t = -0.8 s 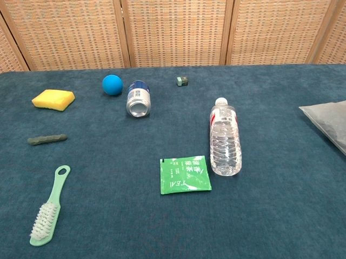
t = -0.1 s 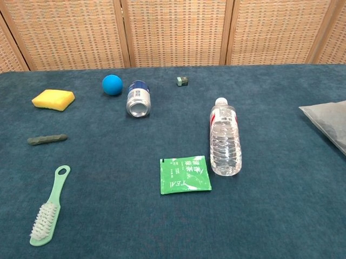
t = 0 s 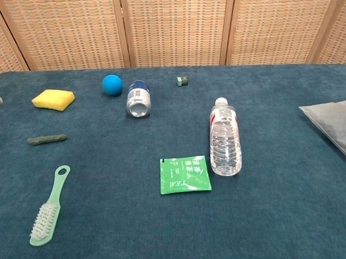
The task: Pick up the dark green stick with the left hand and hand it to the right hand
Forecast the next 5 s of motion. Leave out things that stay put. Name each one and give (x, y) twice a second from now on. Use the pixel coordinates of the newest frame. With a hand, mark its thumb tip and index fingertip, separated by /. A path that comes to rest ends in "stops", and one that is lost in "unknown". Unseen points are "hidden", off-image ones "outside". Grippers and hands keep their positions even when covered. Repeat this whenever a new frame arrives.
dark green stick: (48, 140) (48, 140) (48, 140) (48, 139) (48, 139) (48, 140) (54, 130) (67, 117) (120, 88) (191, 78) (224, 76)
left robot hand: (0, 124)/(2, 103) (20, 140)/(24, 123) (33, 143)/(37, 133) (39, 144)/(42, 135) (41, 144)/(44, 136) (41, 145)/(43, 138) (46, 134)/(49, 128) (60, 121)/(63, 114) (113, 97)/(116, 87) (183, 89)/(186, 80) (215, 88)/(216, 80)
right robot hand: outside outside outside outside outside outside outside outside outside (324, 103)/(306, 43) (280, 81)/(266, 46)

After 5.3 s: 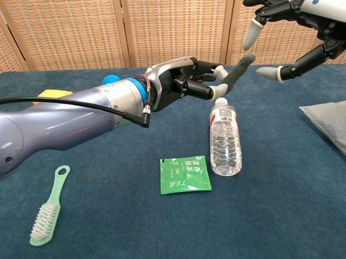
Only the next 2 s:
left robot hand: (227, 87)/(227, 79) (230, 86)/(230, 79) (231, 88)/(230, 80) (231, 89)/(231, 81) (220, 86)/(219, 81)
right robot hand: (257, 71)/(245, 49) (251, 67)/(242, 55) (248, 69)/(241, 61) (248, 65)/(240, 63) (250, 53)/(242, 53)

